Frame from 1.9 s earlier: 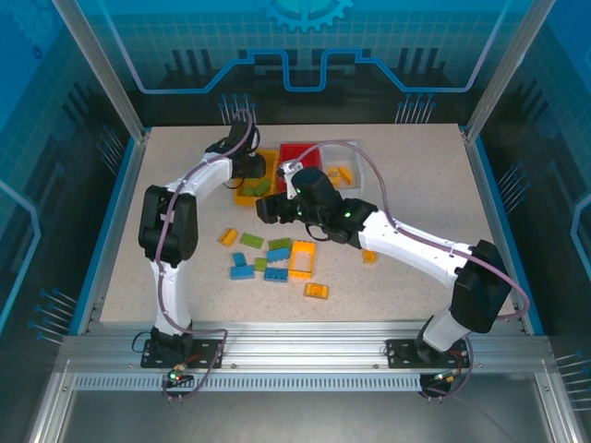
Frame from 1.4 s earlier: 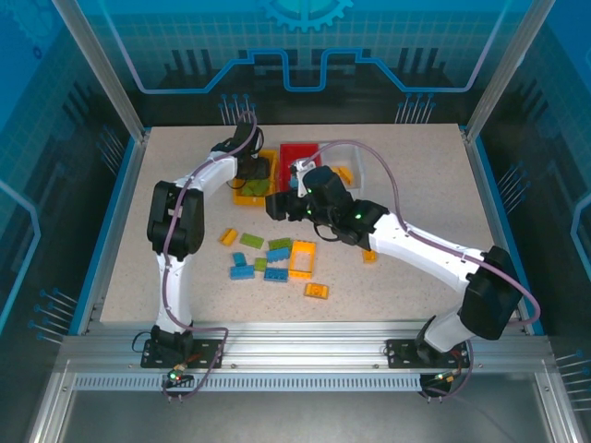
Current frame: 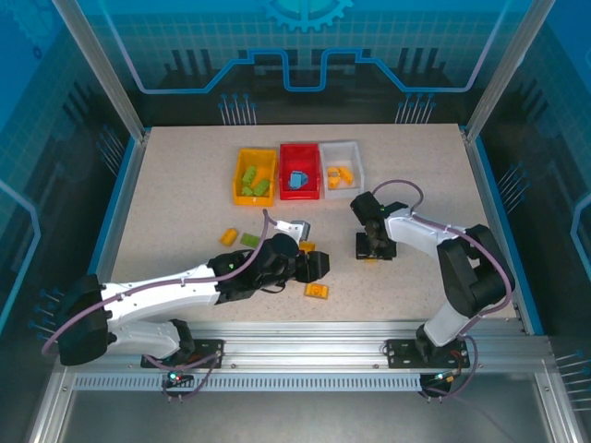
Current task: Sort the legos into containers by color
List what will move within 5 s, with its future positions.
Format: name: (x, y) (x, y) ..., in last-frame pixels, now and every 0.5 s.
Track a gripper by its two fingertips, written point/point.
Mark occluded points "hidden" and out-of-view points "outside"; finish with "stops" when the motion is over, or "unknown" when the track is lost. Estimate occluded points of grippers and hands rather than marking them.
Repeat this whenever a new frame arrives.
small orange brick: (370, 255) hidden hidden (331, 166) hidden (331, 164) stops
small blue brick: hidden hidden (239, 259) (239, 259) (239, 259) (239, 259) (240, 259) hidden hidden hidden (292, 169)
robot's left gripper: (312, 258)/(327, 259) (300, 233)/(316, 233) (286, 189)/(302, 185) (287, 190)/(302, 186) (246, 238)/(263, 232) (229, 260)/(248, 252) (235, 261)/(246, 257) (256, 220)/(264, 218) (290, 186)/(297, 185) (294, 180)/(300, 178) (292, 162)/(299, 161)
robot's right gripper: (364, 255)/(379, 256) (353, 219)/(362, 219) (333, 165)/(342, 165) (328, 164)/(345, 165) (313, 167)/(334, 163) (280, 258)/(300, 246) (277, 259)/(298, 247) (309, 222)/(331, 218) (329, 191)/(350, 193) stops

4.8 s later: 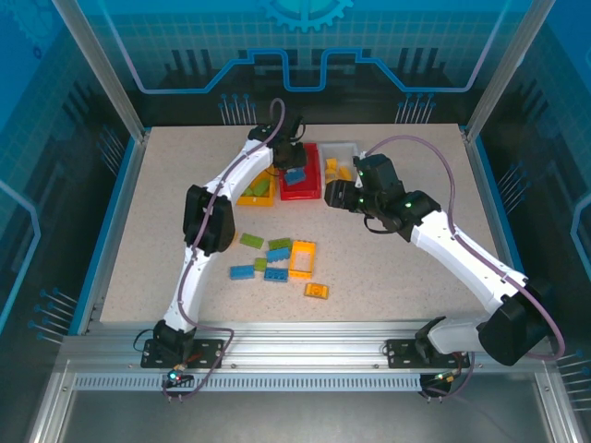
robot's left gripper: (293, 164)/(300, 163) (292, 163)/(301, 162) (296, 165)/(309, 162) (292, 154)/(306, 150) (249, 178)/(265, 170) (204, 248)/(221, 237) (182, 260)/(198, 246) (173, 263)/(189, 249) (184, 257)/(199, 244) (258, 226)/(274, 219) (303, 209)/(319, 205)
robot's right gripper: (331, 191)/(352, 194) (331, 197)/(352, 200) (329, 198)/(351, 201) (318, 205)/(341, 204) (295, 220)/(317, 210) (265, 236)/(286, 220) (224, 249)/(244, 227) (225, 245)/(239, 229) (231, 240)/(241, 229) (310, 164)/(325, 162) (337, 180)/(350, 181)

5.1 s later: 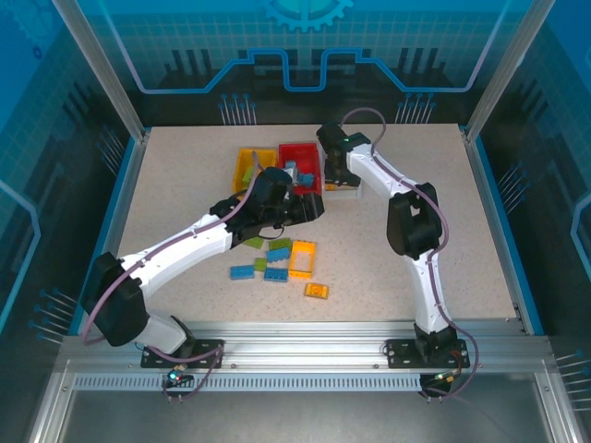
flat green brick: (251, 241) (251, 241) (251, 241) (251, 241) (251, 241) (251, 242) (250, 235) (248, 209) (254, 171) (259, 172) (263, 173)
robot's left gripper: (304, 210)/(321, 206) (305, 210)/(321, 206) (261, 213)/(280, 206) (242, 245)/(255, 230) (246, 249)/(254, 232) (250, 250)/(256, 236) (250, 249)/(253, 240) (245, 207)/(252, 199) (247, 167)/(256, 163) (251, 170)/(263, 167) (246, 168)/(261, 163)
robot's right gripper: (336, 180)/(350, 181) (335, 178)/(353, 181) (326, 172)/(347, 173) (283, 236)/(301, 220) (283, 244)/(302, 226) (283, 246)/(302, 227) (283, 246)/(302, 228) (278, 213)/(300, 203) (270, 183)/(292, 179) (270, 183)/(292, 180) (278, 189)/(301, 186)

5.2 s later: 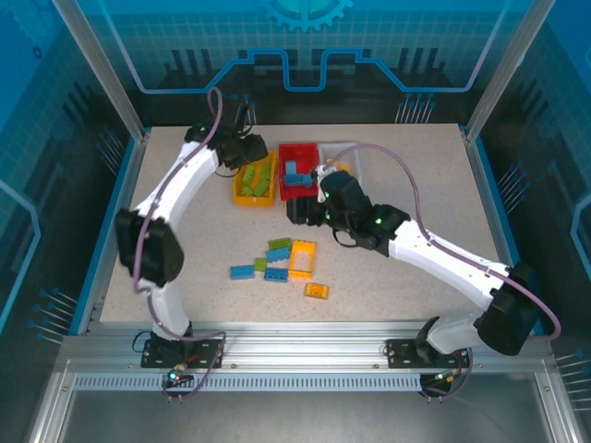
orange window frame piece: (302, 259) (302, 259) (302, 259) (304, 255) (322, 223) (342, 178) (341, 176) stops
robot's left gripper: (244, 160)/(261, 154) (264, 238)/(279, 236) (258, 248)/(273, 246) (259, 248)/(274, 245) (265, 243)/(280, 240) (305, 193)/(322, 190) (312, 187)/(329, 183) (294, 201)/(313, 198) (260, 238)/(282, 237) (258, 248)/(283, 246) (264, 246)/(290, 244)
robot's right gripper: (291, 204)/(314, 201) (304, 259)/(319, 259) (310, 256)/(315, 257) (315, 252)/(315, 252) (330, 230)/(330, 230) (356, 157)/(357, 157) (349, 160)/(352, 160) (344, 141)/(357, 142) (323, 203)/(345, 195) (306, 261)/(329, 249) (303, 260)/(326, 248)

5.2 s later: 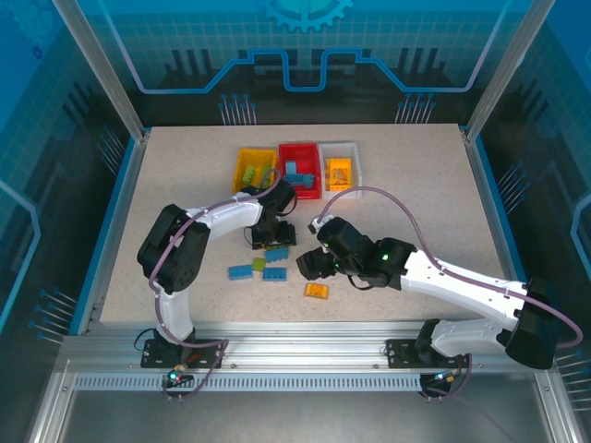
long green brick: (276, 244) (270, 218) (263, 192) (257, 166) stops
long blue brick: (276, 254) (276, 254) (276, 254) (276, 254) (276, 254) (276, 254) (276, 254) (279, 249) (283, 241) (296, 173) (297, 174)
robot's left gripper: (266, 247)/(287, 245) (258, 210)/(277, 207) (243, 161)/(261, 158) (244, 163)/(265, 160) (246, 160)/(265, 156) (239, 185)/(260, 178) (232, 243)/(247, 233) (230, 250)/(245, 239) (232, 248)/(247, 236) (257, 225)/(272, 214) (266, 220)/(281, 211)
robot's right gripper: (303, 260)/(327, 248) (293, 249)/(316, 238) (272, 202)/(295, 197) (270, 204)/(293, 199) (268, 204)/(290, 199) (278, 256)/(297, 238) (282, 264)/(290, 241) (279, 261)/(283, 247) (286, 246)/(288, 240) (294, 170)/(300, 168) (299, 174)/(311, 172)

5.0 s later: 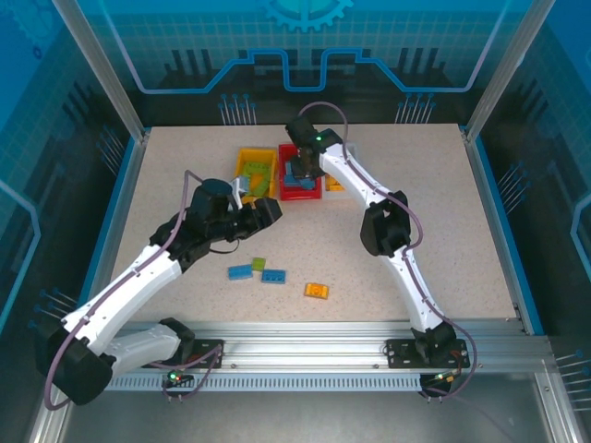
small square green brick: (259, 264) (259, 264) (259, 264) (259, 264) (259, 264) (262, 255) (258, 186) (256, 179) stops
robot's left gripper: (266, 220)/(281, 210) (260, 234)/(277, 226) (238, 256)/(260, 251) (249, 256)/(269, 257) (251, 262)/(267, 264) (257, 252)/(268, 253) (253, 179)/(264, 178) (246, 176)/(263, 173) (255, 174)/(274, 171) (236, 248)/(252, 242) (231, 254)/(246, 247)
robot's right gripper: (299, 174)/(311, 172) (289, 160)/(304, 156) (293, 232)/(309, 221) (294, 280)/(310, 268) (292, 279)/(308, 267) (293, 273)/(310, 263) (293, 203)/(310, 200) (286, 201)/(304, 198) (300, 272)/(323, 258) (312, 297)/(330, 278) (316, 284)/(325, 276)

